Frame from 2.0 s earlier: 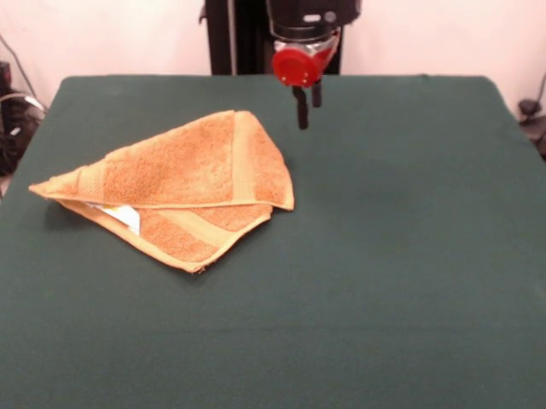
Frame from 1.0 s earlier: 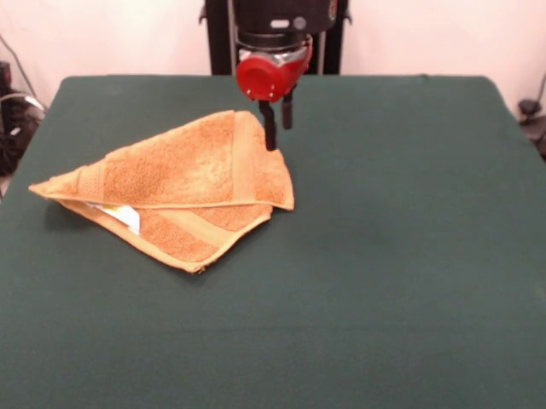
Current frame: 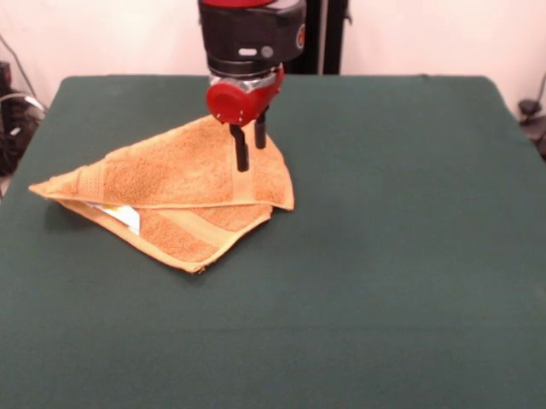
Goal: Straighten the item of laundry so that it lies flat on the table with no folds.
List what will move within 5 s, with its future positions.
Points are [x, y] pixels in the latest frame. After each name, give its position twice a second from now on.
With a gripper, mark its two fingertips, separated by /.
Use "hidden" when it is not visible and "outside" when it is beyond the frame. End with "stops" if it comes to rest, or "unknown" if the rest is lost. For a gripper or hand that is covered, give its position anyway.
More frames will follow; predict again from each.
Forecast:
orange towel: [188, 187] [188, 187] [188, 187] [188, 187] [188, 187] [175, 181] stops
gripper: [246, 164]/[260, 147] [235, 171]/[250, 155] [227, 182]/[242, 165] [263, 213]/[273, 195] [277, 223]/[285, 204] [250, 204]/[262, 185] [274, 175]/[284, 157] [282, 174]/[291, 156] [276, 174]/[286, 156] [266, 172]/[277, 155] [258, 171]/[270, 153]

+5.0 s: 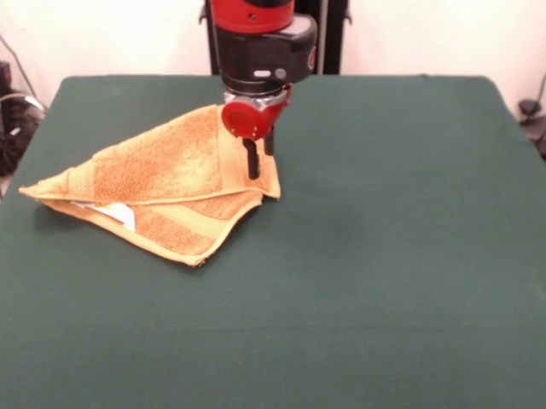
gripper: [258, 172]/[269, 155] [261, 154]/[272, 135] [266, 150]/[276, 130] [256, 154]/[268, 134] [238, 147]/[251, 128] [243, 125]/[256, 106] [240, 123]/[254, 104] [244, 115]/[258, 97] [245, 115]/[258, 97] [231, 124]/[245, 107] [198, 146]/[215, 128]

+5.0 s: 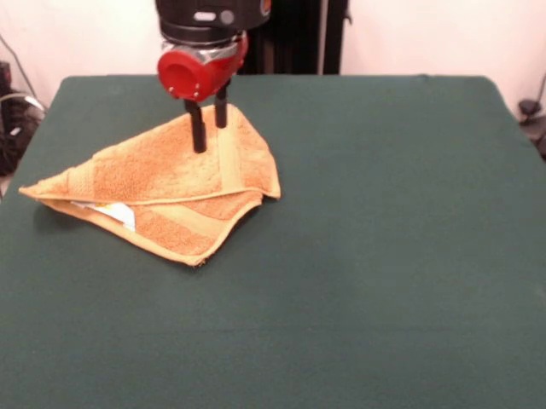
gripper: [199, 145]/[215, 127] [225, 176]/[239, 156] [243, 204]/[255, 184] [222, 213]/[237, 194] [267, 195]/[280, 176] [288, 192]/[300, 173] [242, 191]/[259, 173] [222, 195]/[240, 177] [225, 217]/[242, 198] [182, 214]/[197, 195] [86, 201]/[97, 182]

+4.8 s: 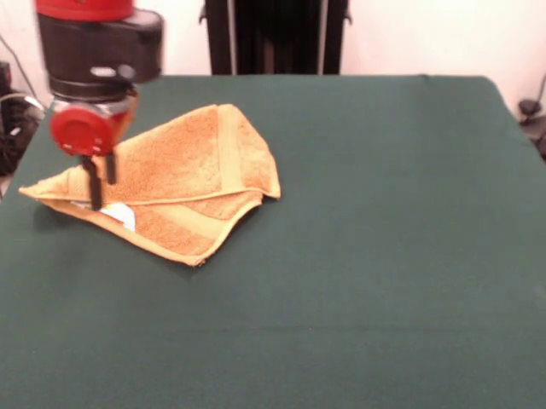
gripper: [97, 203]/[109, 184] [54, 205]/[60, 187] [112, 223]/[110, 204] [146, 234]/[140, 216] [143, 282]/[138, 262] [217, 328]/[206, 306] [237, 283]/[225, 261] [77, 225]/[84, 207] [109, 223]/[113, 204] [221, 228]/[216, 208] [212, 223]/[209, 204]

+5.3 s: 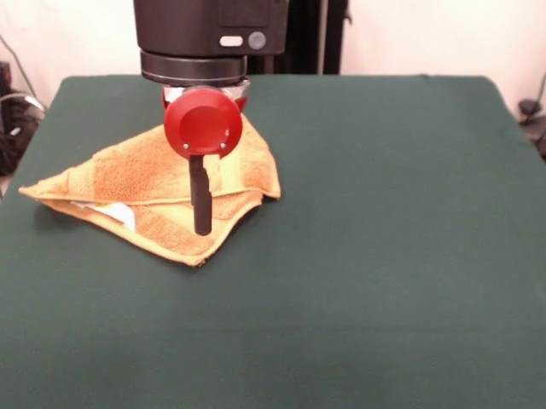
gripper: [201, 220]/[199, 201] [187, 218]/[187, 199] [178, 242]/[180, 222] [190, 288]/[194, 266] [210, 299]/[213, 277] [212, 284]/[215, 262] [187, 253]/[192, 233] [165, 234]/[174, 215] [178, 229]/[185, 211] [179, 236]/[186, 218] [204, 247]/[210, 228]

